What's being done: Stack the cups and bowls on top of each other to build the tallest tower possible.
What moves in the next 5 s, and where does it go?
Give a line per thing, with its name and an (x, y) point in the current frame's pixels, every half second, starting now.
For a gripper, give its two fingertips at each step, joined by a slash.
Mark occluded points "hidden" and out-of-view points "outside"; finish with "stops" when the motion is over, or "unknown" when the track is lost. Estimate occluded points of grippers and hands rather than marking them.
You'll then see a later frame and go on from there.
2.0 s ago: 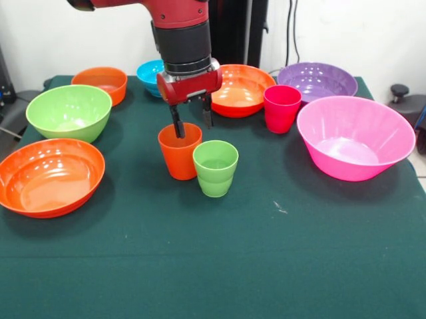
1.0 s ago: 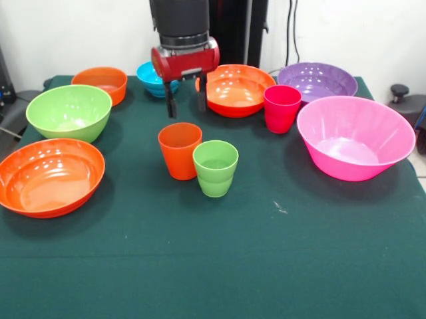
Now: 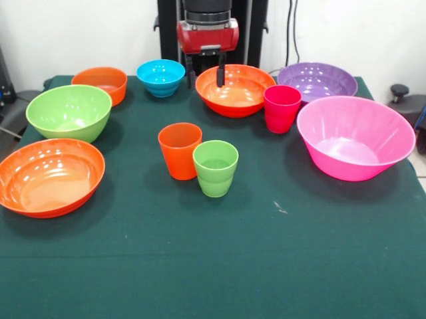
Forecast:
pink cup: (282, 108) (282, 108) (282, 108) (282, 108) (282, 108) (283, 107) (281, 103) (284, 99) (280, 98) (274, 98) (271, 97)
shallow orange bowl: (236, 90) (236, 90) (236, 90) (236, 90) (236, 90) (235, 90) (229, 87) (227, 92) (222, 95) (215, 98) (210, 101)
purple bowl: (317, 86) (317, 86) (317, 86) (317, 86) (317, 86) (317, 86) (322, 85) (335, 82) stops
gripper: (219, 86)/(198, 88) (225, 82)/(205, 83) (239, 81)/(219, 83) (258, 82)/(239, 84) (270, 86)/(251, 89) (274, 89)/(256, 93) (276, 96)/(258, 99) (266, 99)/(262, 99) (263, 98)/(259, 98) (256, 98)/(254, 98) (254, 95)/(252, 96)

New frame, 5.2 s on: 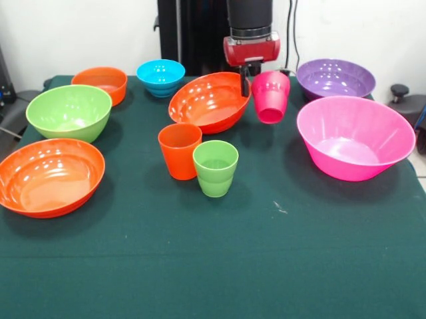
pink cup: (270, 96) (271, 98) (271, 100) (268, 101) (266, 98) (262, 92) (261, 86) (260, 83) (255, 72) (252, 64) (254, 62)
gripper: (255, 96)/(251, 96) (267, 96)/(247, 99) (271, 97)/(251, 100) (270, 96)/(251, 99) (270, 89)/(251, 91) (262, 82)/(243, 80) (246, 74)/(246, 74) (245, 74)/(245, 74) (240, 63)/(240, 63) (236, 49)/(236, 49) (237, 45)/(237, 45)

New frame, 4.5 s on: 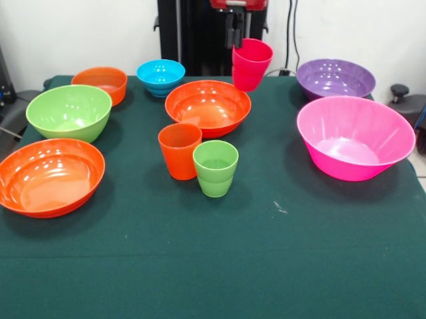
pink cup: (252, 64) (255, 61) (252, 60) (247, 63) (242, 73) (232, 76) (218, 75) (209, 80) (211, 85) (214, 94) (205, 86)
gripper: (236, 48)/(236, 48) (238, 45)/(238, 45) (233, 44)/(233, 44) (228, 50)/(228, 50) (223, 61)/(223, 61) (210, 63)/(210, 63) (193, 63)/(193, 63) (185, 67)/(185, 67) (190, 74)/(190, 74) (193, 85)/(193, 85) (182, 75)/(182, 75)

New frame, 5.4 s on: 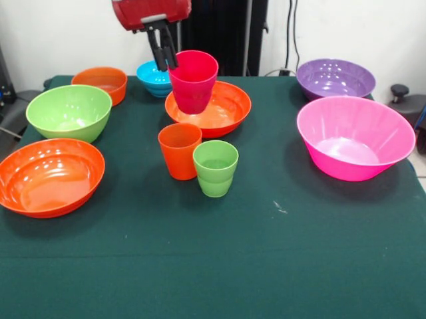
pink cup: (193, 80) (186, 92) (175, 121) (163, 162) (150, 194) (143, 202) (147, 208) (152, 211) (144, 202) (134, 190) (135, 194)
gripper: (171, 70)/(171, 70) (164, 83)/(164, 83) (147, 114)/(147, 114) (129, 154)/(129, 154) (126, 185)/(126, 185) (117, 193)/(117, 193) (124, 201)/(124, 201) (130, 204)/(130, 204) (120, 193)/(120, 193) (110, 178)/(110, 178) (110, 181)/(110, 181)

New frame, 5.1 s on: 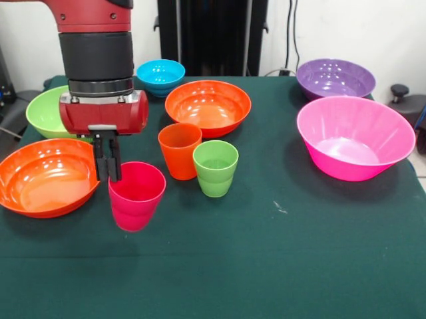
pink cup: (136, 195) (142, 191) (144, 184) (140, 183) (148, 185) (157, 190) (165, 193) (168, 194) (170, 192) (176, 187) (176, 186)
gripper: (112, 181)/(112, 181) (119, 177)/(119, 177) (120, 171)/(120, 171) (117, 170)/(117, 170) (125, 170)/(125, 170) (133, 176)/(133, 176) (144, 181)/(144, 181) (144, 181)/(144, 181) (147, 179)/(147, 179) (156, 175)/(156, 175) (155, 174)/(155, 174)

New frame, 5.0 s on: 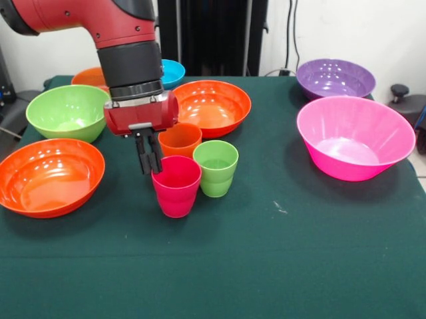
pink cup: (176, 185) (167, 184) (158, 183) (157, 180) (160, 178) (162, 176) (162, 176) (163, 172) stops
gripper: (153, 174)/(153, 174) (141, 172)/(141, 172) (136, 170)/(136, 170) (132, 169)/(132, 169) (141, 165)/(141, 165) (140, 164)/(140, 164) (140, 164)/(140, 164) (143, 160)/(143, 160) (147, 156)/(147, 156) (154, 154)/(132, 156) (151, 153)/(129, 155)

